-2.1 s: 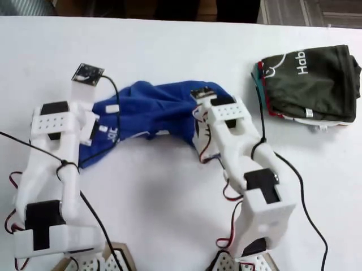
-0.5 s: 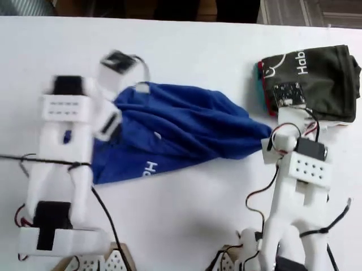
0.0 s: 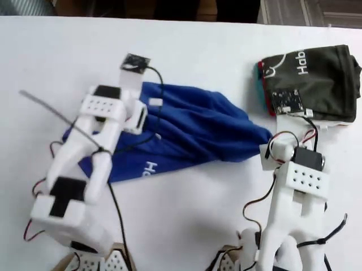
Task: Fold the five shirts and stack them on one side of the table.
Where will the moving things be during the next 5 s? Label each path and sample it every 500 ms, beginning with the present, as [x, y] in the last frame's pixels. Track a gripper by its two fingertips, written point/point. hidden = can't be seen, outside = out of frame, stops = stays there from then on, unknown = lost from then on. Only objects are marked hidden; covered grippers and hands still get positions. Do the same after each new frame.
blue shirt: [161, 132] [161, 132] [161, 132] [161, 132] [161, 133] [161, 133] [161, 133] [159, 129] [156, 124] [152, 124] [157, 130]
left gripper: [127, 117]/[141, 121] [129, 123]/[144, 128] [129, 132]/[142, 140] [125, 137]/[137, 147] [123, 138]/[136, 149] [124, 140]/[138, 151] [125, 142]/[139, 153] [122, 126]/[133, 134] [118, 105]/[125, 109] [109, 116]/[118, 122] [118, 145]/[129, 155]
right gripper: [270, 136]/[274, 136] [270, 136]/[274, 136] [270, 136]/[274, 136] [270, 136]/[274, 136] [270, 136]/[274, 136] [270, 136]/[274, 136] [270, 136]/[274, 136] [270, 127]/[274, 127] [269, 116]/[274, 116] [273, 95]/[278, 95] [274, 103]/[279, 103]

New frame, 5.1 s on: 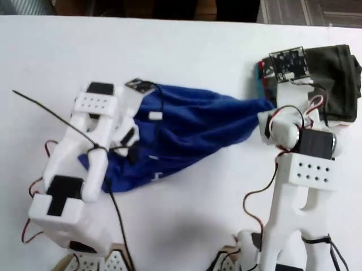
blue shirt: [158, 131] [158, 131] [156, 128] [151, 121] [145, 115] [144, 100] [150, 80] [150, 93] [150, 109] [150, 122] [157, 121]
left gripper: [120, 151]/[132, 162] [128, 156]/[141, 167] [122, 148]/[133, 156] [104, 123]/[113, 128] [87, 98]/[93, 100] [65, 69]/[71, 70] [34, 44]/[40, 45] [14, 53]/[21, 53] [9, 68]/[16, 68] [4, 80]/[12, 80] [11, 73]/[18, 73]
right gripper: [274, 106]/[279, 106] [274, 104]/[279, 104] [273, 100]/[278, 100] [271, 90]/[276, 90] [269, 80]/[274, 80] [265, 59]/[270, 59] [283, 32]/[290, 32] [300, 40]/[308, 39] [299, 67]/[312, 69] [305, 75]/[320, 78] [314, 75]/[331, 78]

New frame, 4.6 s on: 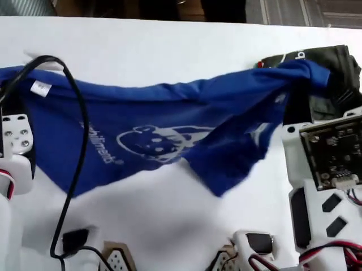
blue shirt: [150, 125] [158, 120] [159, 130] [159, 140] [161, 137] [163, 130] [163, 139] [163, 141] [165, 147] [167, 152] [168, 156]
left gripper: [3, 82]/[11, 82] [13, 71]/[20, 71] [18, 78]/[25, 78] [22, 85]/[30, 85] [46, 76]/[52, 76] [77, 63]/[82, 64] [87, 80]/[92, 81] [88, 91]/[93, 92] [87, 107]/[92, 109] [85, 134]/[90, 136] [85, 165]/[90, 167]
right gripper: [307, 75]/[322, 78] [316, 75]/[334, 78] [306, 74]/[322, 76] [296, 73]/[310, 73] [272, 66]/[281, 65] [239, 61]/[245, 60] [220, 82]/[225, 80] [223, 86]/[228, 85] [230, 96]/[235, 95] [237, 125]/[242, 124] [243, 166]/[248, 164]

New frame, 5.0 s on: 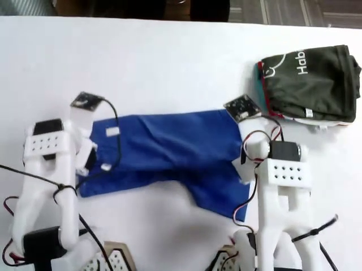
blue shirt: [168, 156] [169, 158] [169, 159] [171, 158] [171, 158] [171, 158] [166, 148] stops
left gripper: [85, 165]/[90, 167] [88, 178]/[93, 180] [89, 179]/[95, 181] [67, 157]/[81, 162] [69, 127]/[82, 131] [80, 131]/[90, 137] [74, 112]/[81, 114] [62, 109]/[71, 114] [63, 129]/[72, 135] [74, 157]/[85, 161] [66, 151]/[77, 155]
right gripper: [243, 166]/[248, 164] [241, 189]/[246, 187] [240, 193]/[246, 191] [248, 153]/[260, 149] [240, 120]/[252, 117] [210, 120]/[222, 116] [215, 113]/[224, 110] [213, 100]/[224, 96] [203, 99]/[215, 94] [195, 109]/[208, 103] [189, 138]/[201, 132]

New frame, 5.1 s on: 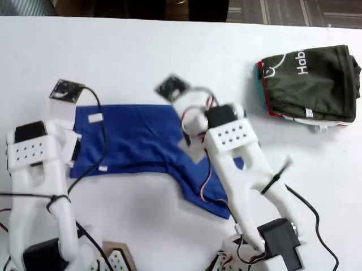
left gripper: [64, 150]/[76, 154] [78, 159]/[88, 161] [81, 161]/[90, 163] stops
right gripper: [188, 144]/[200, 137] [186, 169]/[198, 162] [183, 181]/[193, 175] [194, 180]/[202, 175] [195, 176]/[202, 171] [186, 180]/[194, 174] [194, 162]/[204, 156] [217, 128]/[226, 123] [228, 115]/[235, 112] [216, 136]/[226, 131] [214, 164]/[225, 158]

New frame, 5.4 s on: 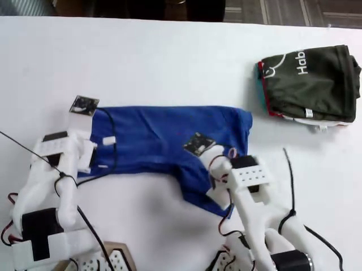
blue shirt: [168, 148] [168, 148] [168, 148] [168, 148] [167, 147] [160, 137] stops
right gripper: [214, 188]/[225, 181] [208, 190]/[219, 181] [198, 205]/[207, 195] [197, 200]/[203, 194] [206, 178]/[210, 173] [209, 128]/[213, 123] [216, 109]/[225, 103] [218, 125]/[228, 119] [199, 147]/[208, 141] [191, 135]/[201, 128] [197, 139]/[207, 134]

